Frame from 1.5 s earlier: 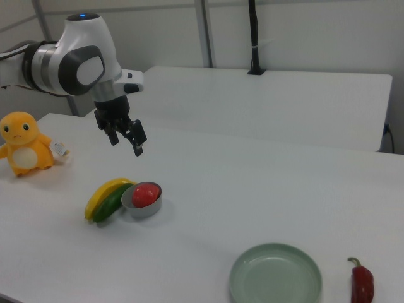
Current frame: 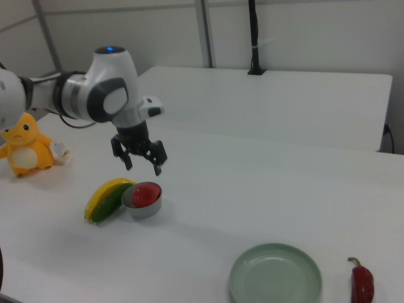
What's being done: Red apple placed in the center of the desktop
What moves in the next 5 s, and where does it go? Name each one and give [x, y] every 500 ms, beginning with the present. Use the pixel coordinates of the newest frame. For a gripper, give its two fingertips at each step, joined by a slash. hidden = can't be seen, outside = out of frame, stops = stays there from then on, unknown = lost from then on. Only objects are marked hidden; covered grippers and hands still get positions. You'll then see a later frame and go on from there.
red apple: [146, 196] [146, 196] [146, 196] [144, 197] [143, 197] [142, 198] [144, 194] [152, 186] [168, 180] [171, 191] [174, 200]
black robot gripper: [129, 169]/[158, 174] [132, 175]/[160, 181] [135, 182]/[163, 187] [132, 189]/[160, 194] [128, 197]/[156, 200] [129, 197]/[155, 201] [131, 192]/[156, 198] [139, 184]/[163, 191] [155, 177]/[180, 185] [158, 188]/[183, 197] [160, 194]/[186, 202]

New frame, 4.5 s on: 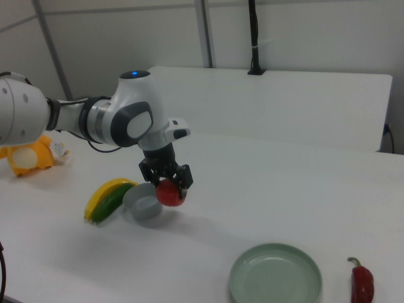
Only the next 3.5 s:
red apple: [171, 193] [174, 200] [177, 208] [179, 213] stops
black robot gripper: [158, 189]/[183, 198] [160, 195]/[186, 203] [162, 200]/[189, 208] [161, 193]/[188, 200] [154, 170]/[181, 177] [147, 147]/[173, 154] [113, 142]/[140, 149] [92, 140]/[120, 148]

